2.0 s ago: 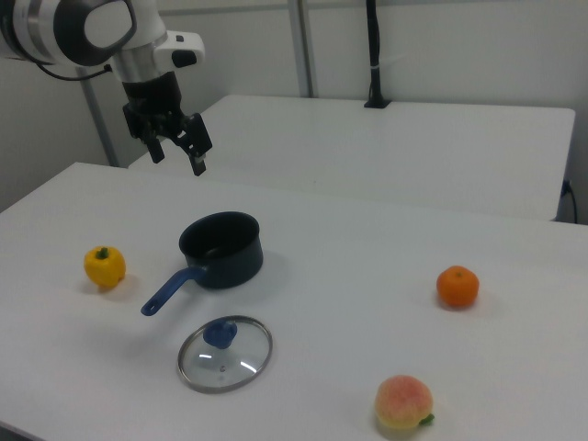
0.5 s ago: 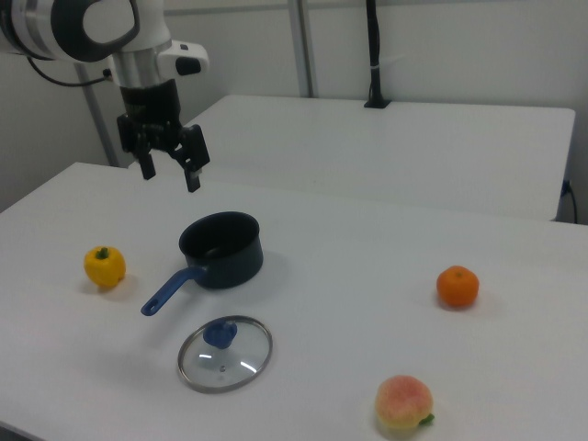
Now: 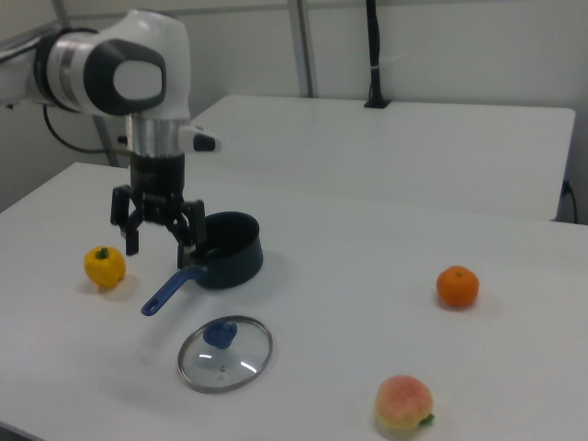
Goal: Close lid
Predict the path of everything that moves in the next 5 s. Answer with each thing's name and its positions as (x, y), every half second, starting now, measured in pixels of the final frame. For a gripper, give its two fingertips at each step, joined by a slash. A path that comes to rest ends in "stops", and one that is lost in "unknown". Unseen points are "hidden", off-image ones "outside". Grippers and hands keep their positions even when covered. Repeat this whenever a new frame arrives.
glass lid with blue knob: (225, 354) (225, 354) (225, 354) (225, 354) (225, 354) (225, 354) (225, 344) (224, 331) (221, 263) (218, 224) (217, 225)
gripper: (182, 268)/(135, 257) (195, 323)/(148, 313) (222, 332)/(180, 324) (234, 331)/(194, 322) (236, 340)/(198, 333) (240, 339)/(203, 333) (236, 341)/(209, 336) (237, 322)/(209, 317) (237, 235)/(209, 232) (221, 208)/(200, 201) (220, 215)/(203, 206)

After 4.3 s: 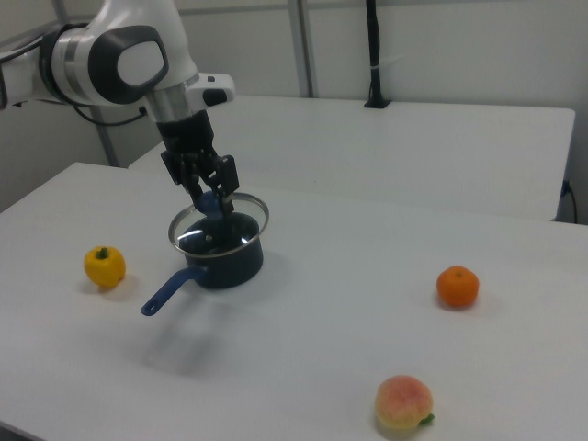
gripper: (228, 212)/(203, 206) (216, 214)/(198, 206) (221, 217)/(205, 207) (218, 221)/(204, 210) (219, 222)/(204, 211) (220, 226)/(205, 215) (220, 228)/(206, 217) (224, 228)/(203, 213) (218, 205)/(197, 190) (175, 187)/(156, 171) (155, 187)/(123, 172)

